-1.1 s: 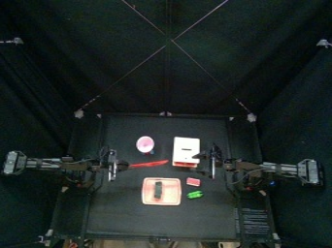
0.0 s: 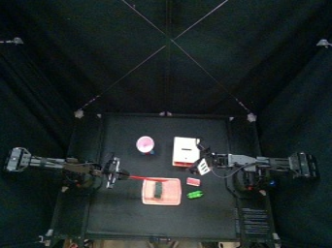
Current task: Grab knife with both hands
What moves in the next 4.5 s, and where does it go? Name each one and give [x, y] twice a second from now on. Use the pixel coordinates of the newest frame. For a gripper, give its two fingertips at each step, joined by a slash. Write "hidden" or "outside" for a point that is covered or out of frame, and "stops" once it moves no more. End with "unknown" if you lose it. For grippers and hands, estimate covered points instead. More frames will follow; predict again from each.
red plastic knife: [147, 179] [150, 181] [152, 182] [153, 182] [153, 181] [154, 182] stops
robot's left gripper: [132, 177]/[132, 179] [136, 179]/[135, 181] [137, 179]/[136, 181] [137, 180]/[137, 182] [138, 178]/[138, 180] [139, 179]/[138, 181] [140, 180]/[139, 182] [140, 180]/[139, 182] [140, 180]/[140, 182] [143, 182]/[143, 185]
robot's right gripper: [188, 170]/[195, 164] [178, 177]/[183, 168] [173, 188]/[174, 176] [168, 189]/[170, 177] [167, 189]/[169, 178] [166, 190]/[168, 178] [166, 190]/[167, 178] [166, 187]/[167, 181] [167, 182]/[167, 180] [167, 183]/[167, 181]

